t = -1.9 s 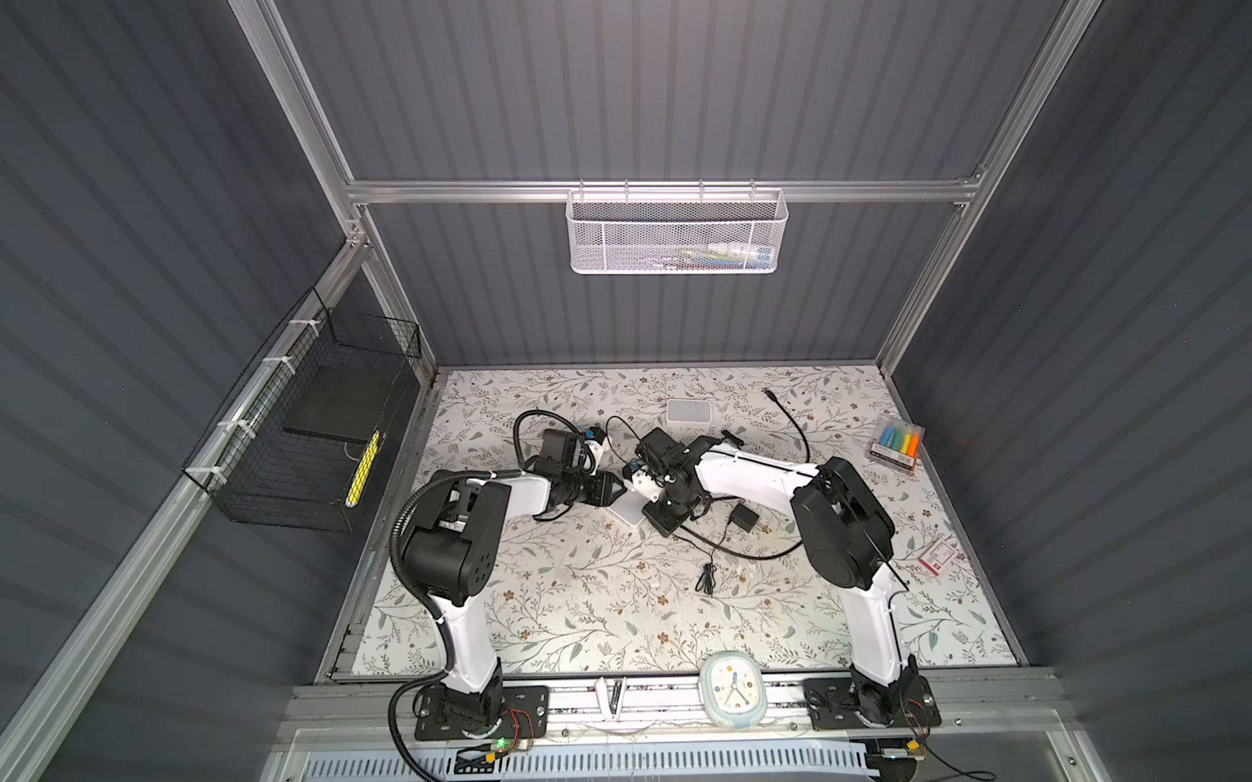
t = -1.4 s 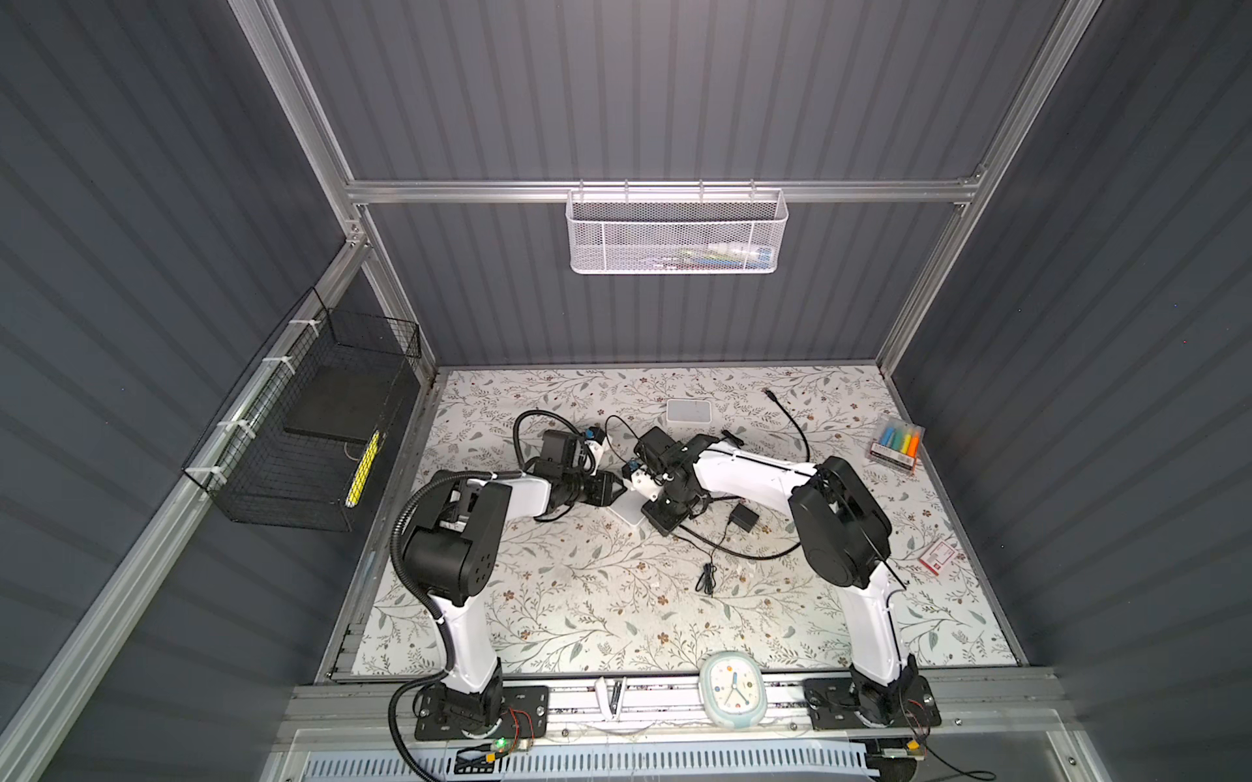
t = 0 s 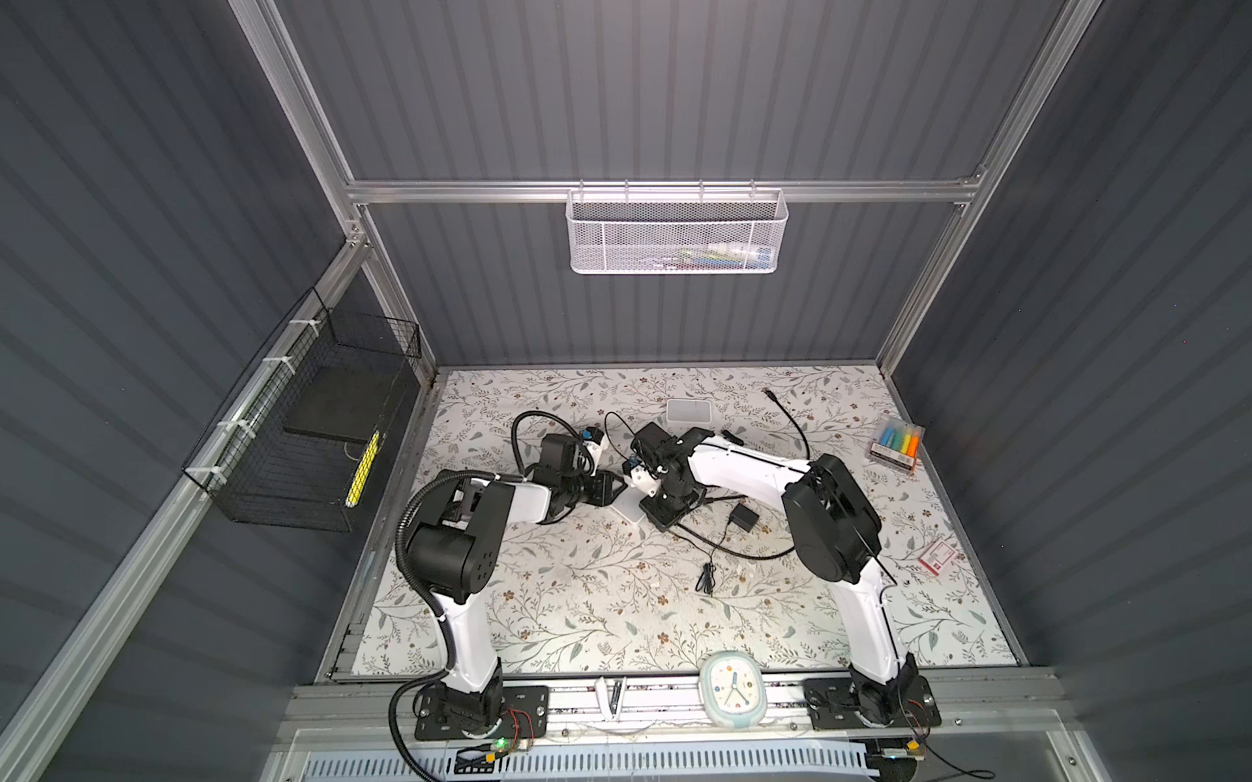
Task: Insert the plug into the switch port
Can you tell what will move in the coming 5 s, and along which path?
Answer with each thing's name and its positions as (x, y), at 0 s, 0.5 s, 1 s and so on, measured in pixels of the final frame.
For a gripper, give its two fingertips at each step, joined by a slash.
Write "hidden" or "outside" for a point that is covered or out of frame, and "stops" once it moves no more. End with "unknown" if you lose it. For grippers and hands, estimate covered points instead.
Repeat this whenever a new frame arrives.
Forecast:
black power adapter with cord: (738, 526) (738, 526) (738, 526) (738, 526) (738, 526) (738, 526) (738, 526) (726, 520) (675, 459) (642, 413) (624, 434)
robot's left gripper: (618, 485)/(630, 488) (619, 485)/(631, 487) (616, 485)/(629, 487) (587, 502)/(607, 500) (543, 474)/(572, 470) (520, 451)/(555, 446) (520, 456)/(555, 452) (520, 458)/(555, 454) (525, 483)/(557, 476) (531, 486)/(561, 478) (577, 500)/(608, 504)
robot's right gripper: (655, 523)/(655, 523) (654, 522)/(654, 522) (654, 522)/(654, 522) (635, 498)/(644, 489) (706, 483)/(724, 478) (720, 518)/(738, 520) (715, 525)/(726, 528) (715, 513)/(715, 513) (665, 448)/(665, 448) (622, 395)/(622, 395) (610, 426)/(612, 425)

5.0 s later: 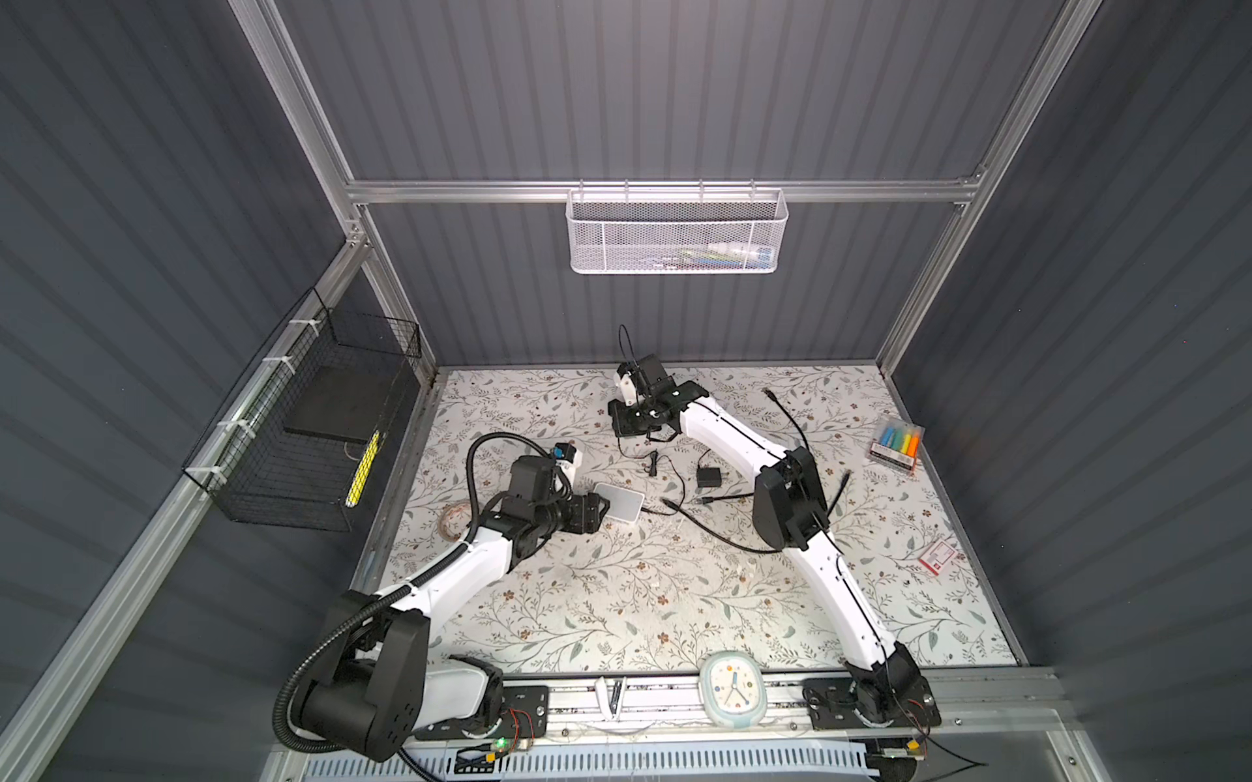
white network switch: (616, 502) (616, 502) (614, 503) (601, 503) (588, 504) (577, 504) stops
robot's left gripper: (577, 500)/(608, 504) (570, 502)/(601, 506) (568, 489)/(595, 485) (578, 487)/(603, 483) (575, 502)/(598, 496) (546, 513)/(570, 504) (539, 503)/(564, 493) (534, 499)/(559, 490) (533, 499)/(558, 490) (532, 497)/(558, 488) (531, 475)/(559, 469)
robot's right gripper: (610, 426)/(612, 425) (611, 433)/(622, 431) (640, 483)/(656, 478) (630, 506)/(645, 505) (614, 500)/(625, 501) (574, 482)/(583, 482) (647, 436)/(664, 435) (657, 459)/(672, 459) (604, 459)/(607, 459) (595, 452)/(610, 453) (668, 476)/(684, 471)

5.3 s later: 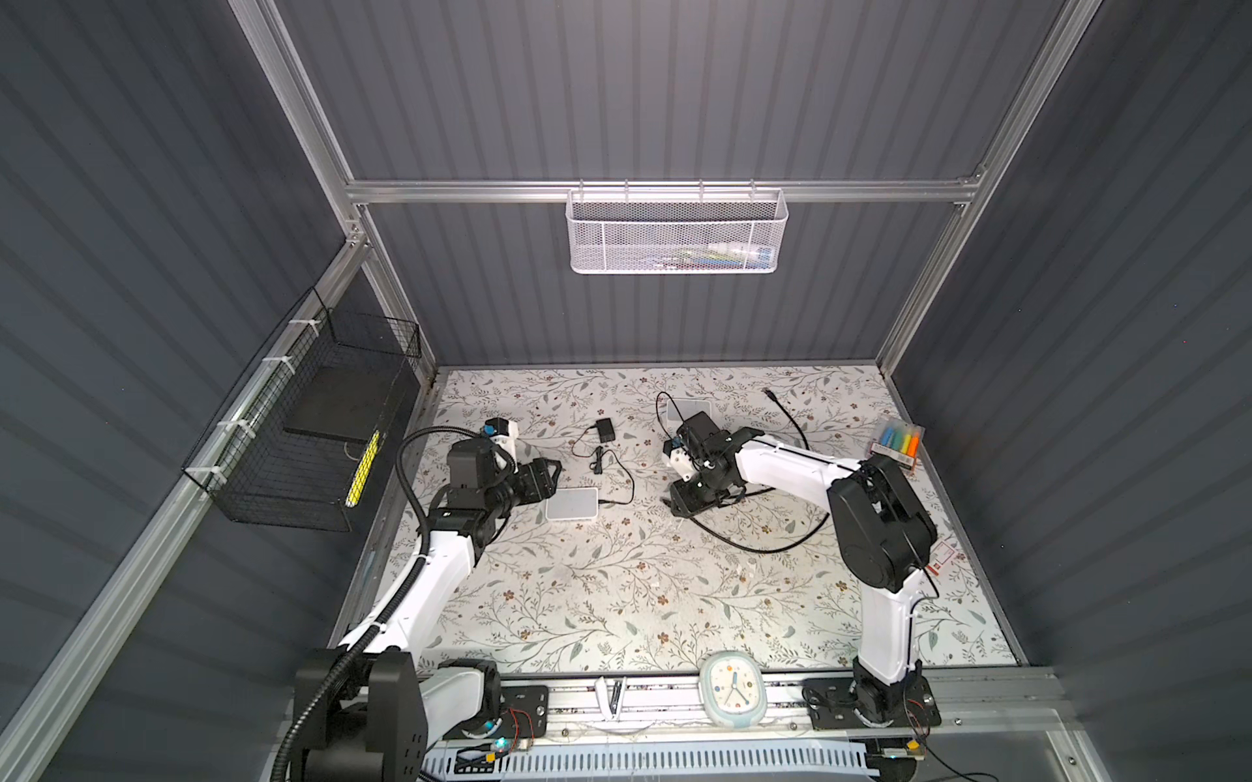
black ethernet cable: (769, 545) (769, 545) (748, 546) (728, 530) (717, 531) (706, 532) stops
robot's left gripper: (530, 471)/(559, 465) (533, 470)/(561, 465) (541, 474)/(567, 470) (591, 497)/(613, 497) (638, 491)/(658, 494) (654, 479)/(670, 483) (668, 481)/(668, 481) stops
robot's right gripper: (673, 513)/(686, 507) (672, 511)/(679, 507) (669, 501)/(670, 500) (652, 444)/(653, 444) (644, 427)/(645, 427) (645, 436)/(646, 436) (646, 436)/(647, 436) (666, 417)/(679, 416) (651, 429)/(666, 426) (649, 425)/(657, 424) (647, 428)/(655, 427)

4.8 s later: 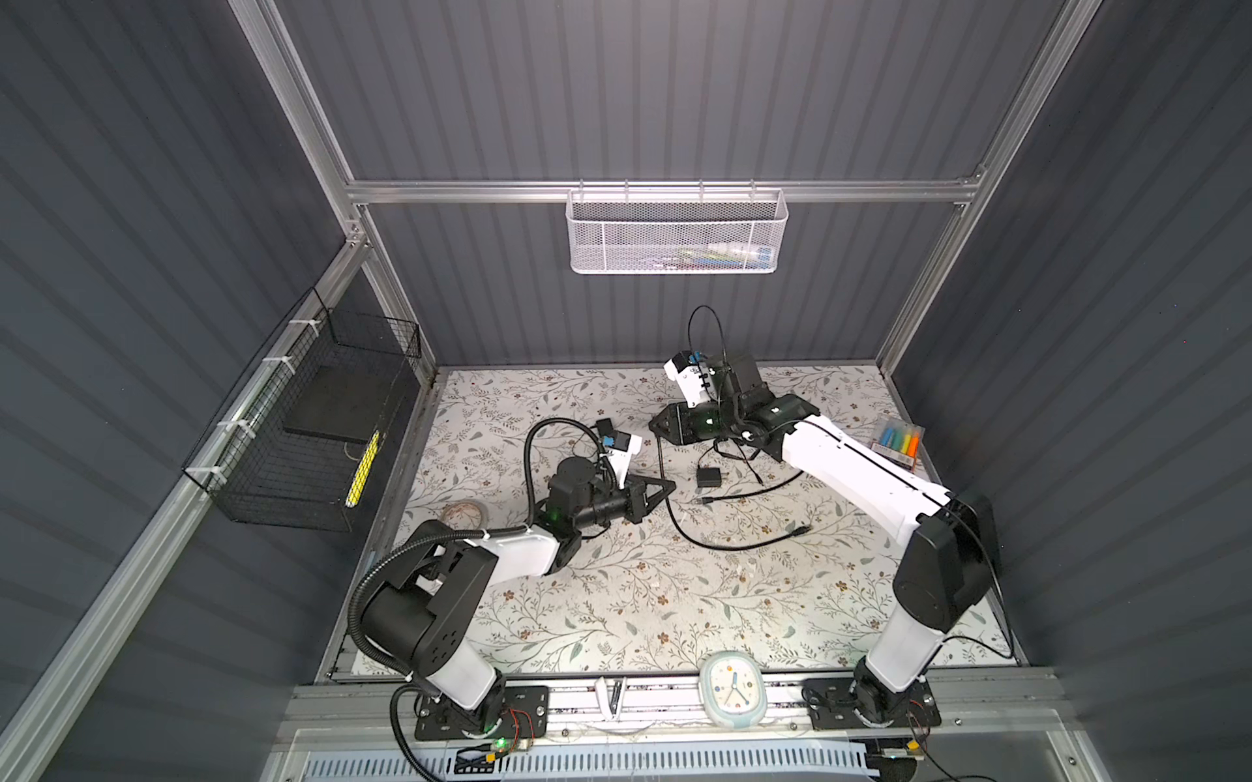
black ethernet cable: (708, 538) (708, 538) (708, 538) (708, 538) (708, 538) (708, 538) (708, 538) (714, 538) (728, 542) (735, 549) (741, 557)
robot's left gripper: (675, 485)/(675, 485) (675, 483)/(675, 483) (675, 482)/(675, 483) (675, 480)/(675, 481) (675, 480)/(675, 481) (675, 480)/(675, 481) (674, 480)/(675, 481) (642, 473)/(654, 475) (568, 446)/(604, 464) (561, 480)/(577, 519) (565, 483)/(575, 521)
robot's right gripper: (648, 426)/(655, 425) (647, 429)/(654, 427) (648, 432)/(654, 431) (649, 434)/(656, 432) (652, 430)/(660, 429) (651, 428)/(659, 427) (649, 430)/(655, 429) (655, 435)/(658, 434) (664, 447)/(666, 446) (666, 475)/(669, 475) (673, 470)/(675, 469)

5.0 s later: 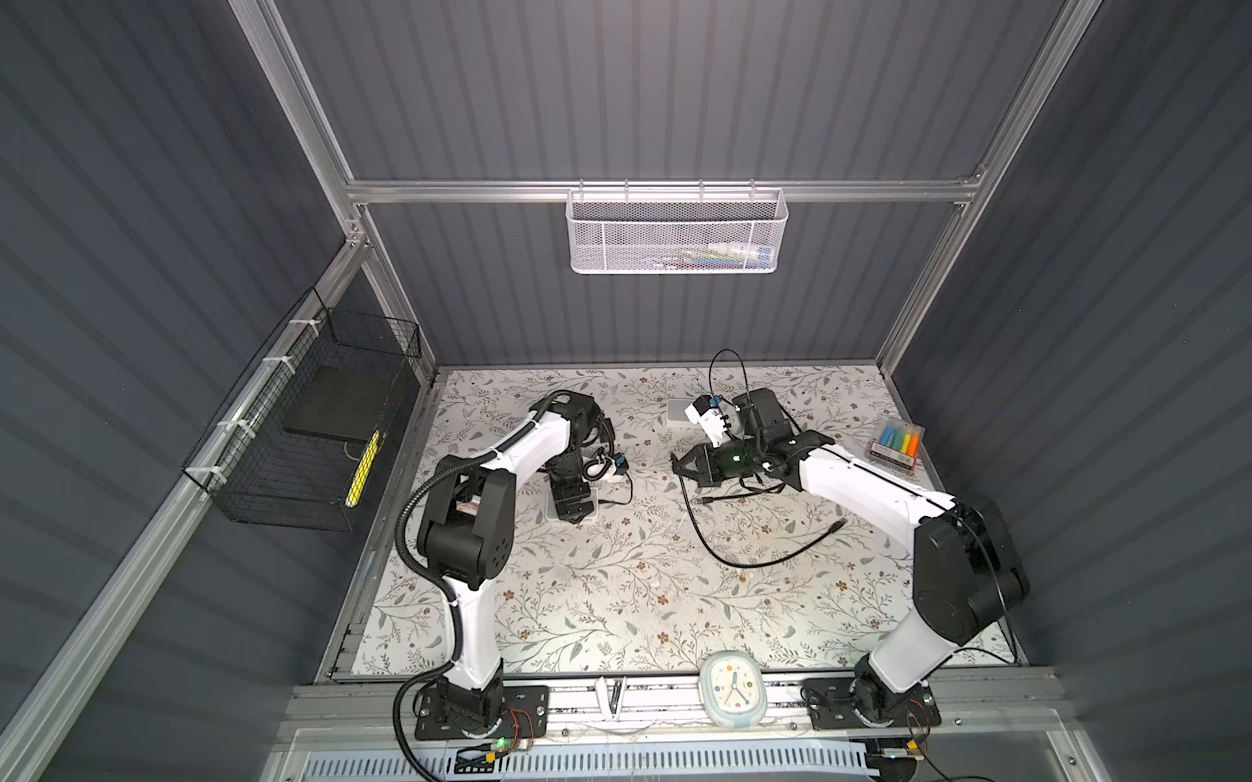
black ethernet cable: (741, 557) (741, 557) (755, 567) (775, 582) (761, 583) (736, 583) (721, 580) stops
robot's left gripper: (565, 483)/(575, 521) (567, 500)/(574, 525) (563, 507)/(583, 527) (566, 491)/(601, 514) (524, 466)/(566, 466) (557, 487)/(564, 485) (568, 495)/(568, 495) stops
robot's right gripper: (673, 470)/(675, 469) (674, 469)/(676, 469) (678, 483)/(680, 482) (685, 509)/(687, 508) (664, 520)/(666, 518) (627, 544)/(629, 541) (613, 534)/(615, 532) stops

